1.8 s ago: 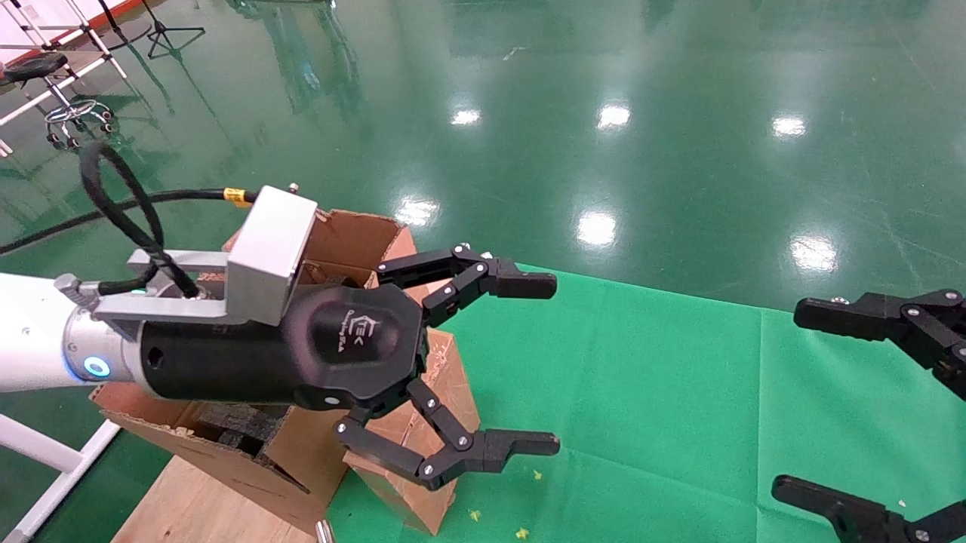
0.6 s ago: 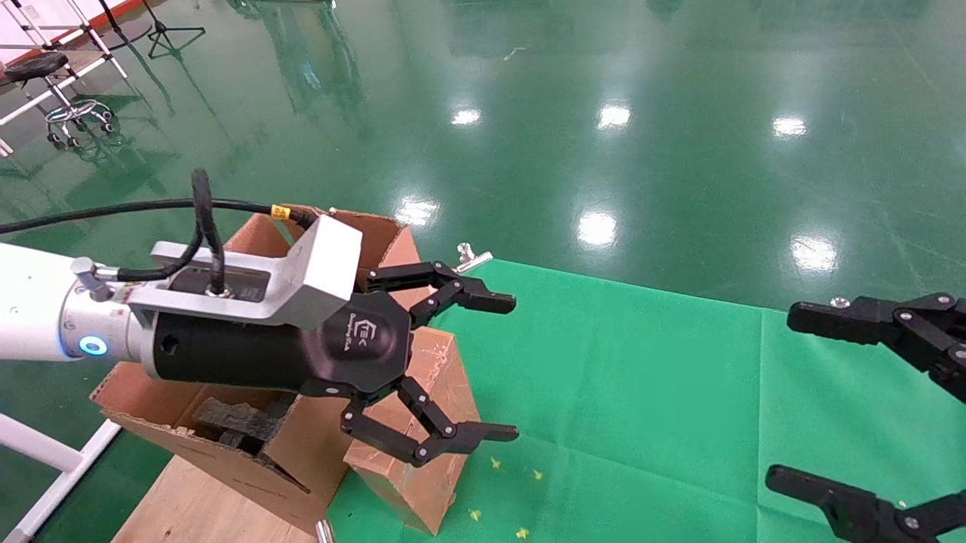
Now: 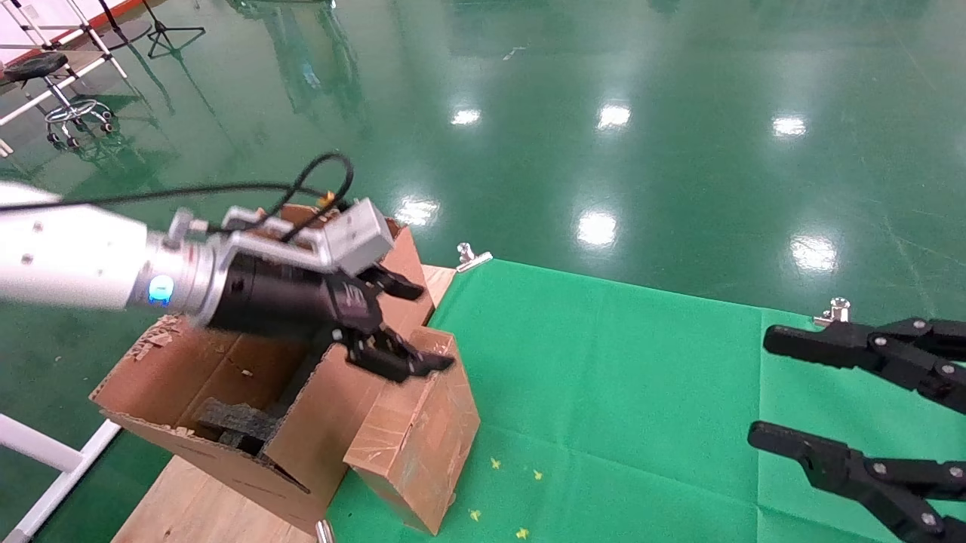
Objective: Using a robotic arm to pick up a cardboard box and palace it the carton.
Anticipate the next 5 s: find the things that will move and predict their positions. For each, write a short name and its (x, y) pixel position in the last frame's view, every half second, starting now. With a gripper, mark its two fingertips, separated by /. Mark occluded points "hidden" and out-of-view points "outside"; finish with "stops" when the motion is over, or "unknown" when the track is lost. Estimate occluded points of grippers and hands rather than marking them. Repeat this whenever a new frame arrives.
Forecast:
small cardboard box: (415, 428) (415, 428) (415, 428) (415, 428) (414, 426) (411, 417) (333, 299) (228, 181) (212, 294) (227, 340) (236, 352)
robot's left gripper: (459, 381)/(445, 316) (453, 372)/(419, 329) (453, 405)/(420, 360) (455, 409)/(422, 363) (455, 405)/(426, 365) (450, 387)/(433, 364) (387, 205)/(376, 193) (241, 169)/(228, 160) (208, 260)/(196, 253) (239, 306)/(229, 299) (249, 332)/(239, 325)
robot's right gripper: outside outside (961, 535)/(962, 524) (961, 536)/(963, 522) outside outside outside outside stops

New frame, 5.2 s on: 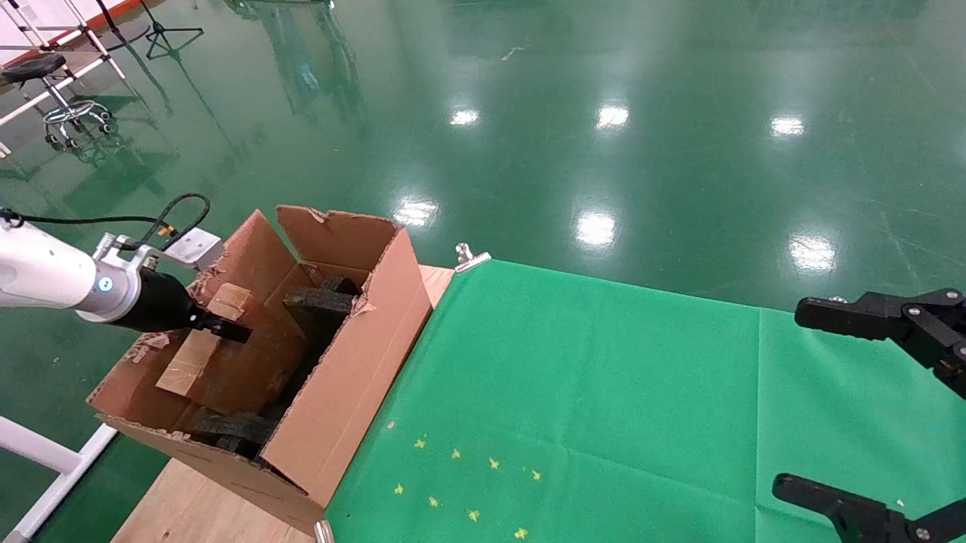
small cardboard box: (235, 354) (247, 350) (280, 371) (287, 376) (287, 376) (287, 376) (287, 376) (287, 376) hidden hidden hidden
robot's left gripper: (248, 334)/(238, 328) (249, 337)/(233, 326) (270, 296)/(240, 275) (286, 257)/(249, 226) (355, 267)/(324, 232) (435, 287)/(410, 242) (502, 329)/(485, 262) (548, 433)/(546, 314) (553, 508)/(562, 351) (553, 490)/(559, 342) (553, 485)/(559, 340)

